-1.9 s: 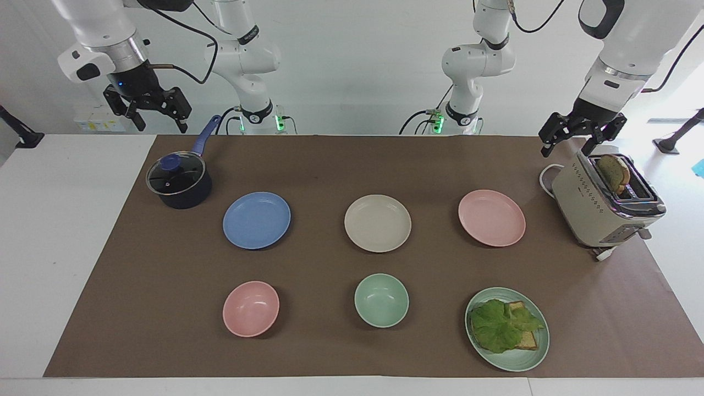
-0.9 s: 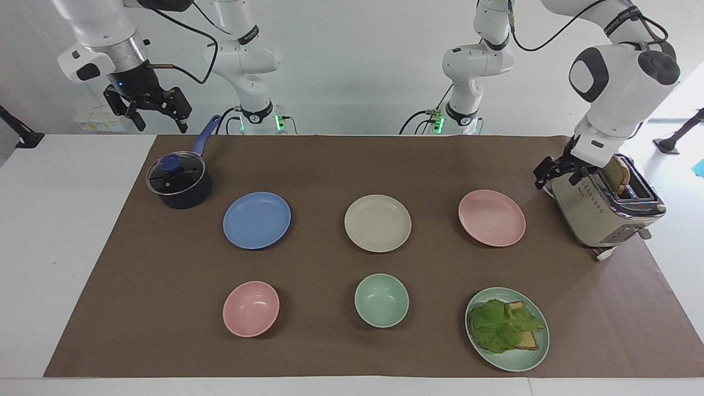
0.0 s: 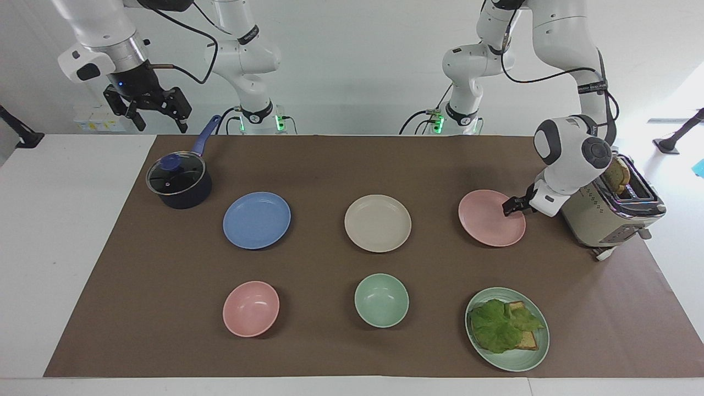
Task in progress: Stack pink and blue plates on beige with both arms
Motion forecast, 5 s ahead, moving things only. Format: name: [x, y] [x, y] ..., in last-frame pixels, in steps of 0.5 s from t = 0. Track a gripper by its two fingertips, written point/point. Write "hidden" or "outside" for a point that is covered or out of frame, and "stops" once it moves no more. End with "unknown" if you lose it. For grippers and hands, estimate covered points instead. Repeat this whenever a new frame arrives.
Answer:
pink plate: [492, 218] [492, 217] [488, 216] [440, 215] [391, 205] [381, 214] [378, 220] stops
robot's left gripper: [508, 214]/[534, 210] [515, 213]/[520, 212] [521, 206]/[522, 206] [470, 205]/[471, 205] [422, 197]/[423, 197] [406, 208]/[407, 208] [401, 209]/[416, 207] [429, 212]/[456, 207] [516, 194]/[549, 190] [538, 163]/[576, 160] [538, 150]/[575, 147]
robot's right gripper: [144, 128]/[183, 130] [144, 128]/[183, 130] [144, 128]/[183, 130] [144, 128]/[183, 130] [144, 128]/[183, 130] [144, 128]/[183, 130] [144, 129]/[183, 131] [144, 129]/[184, 131] [145, 130]/[185, 132] [148, 137]/[187, 138] [171, 174]/[208, 173]

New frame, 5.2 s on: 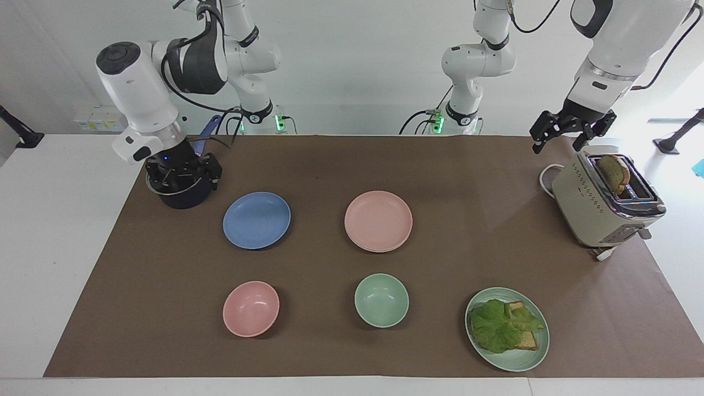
blue plate: [256, 220] [256, 220] [256, 220] [256, 220] [257, 219] [261, 212] [285, 197] [350, 199] [372, 206] [377, 213] [376, 219]
robot's right gripper: [177, 189]/[213, 187] [194, 214]/[227, 211] [203, 223]/[233, 217] [209, 224]/[238, 216] [223, 223]/[230, 221] [224, 214]/[226, 213] [250, 196]/[252, 195] [317, 193]/[319, 193] [338, 201]/[340, 201] [348, 208]/[349, 207] [334, 211]/[353, 211]

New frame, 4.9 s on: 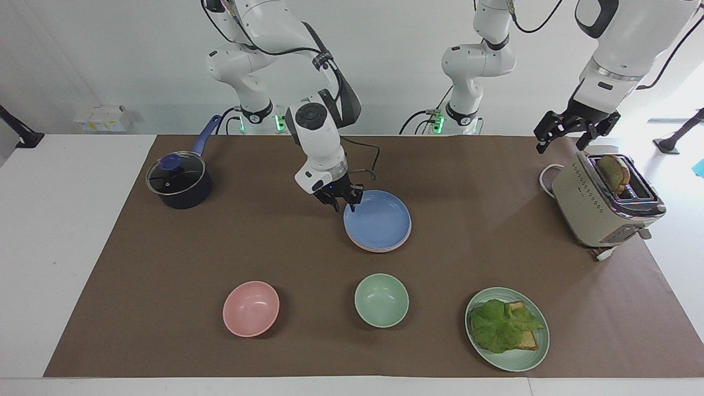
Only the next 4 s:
robot's right gripper: [339, 210]/[352, 210] [281, 212]/[313, 212] [222, 194]/[257, 194] [181, 152]/[218, 152] [150, 147]/[186, 148] [135, 120]/[175, 121] [135, 121]/[176, 121] [150, 131]/[192, 130] [154, 129]/[194, 129]

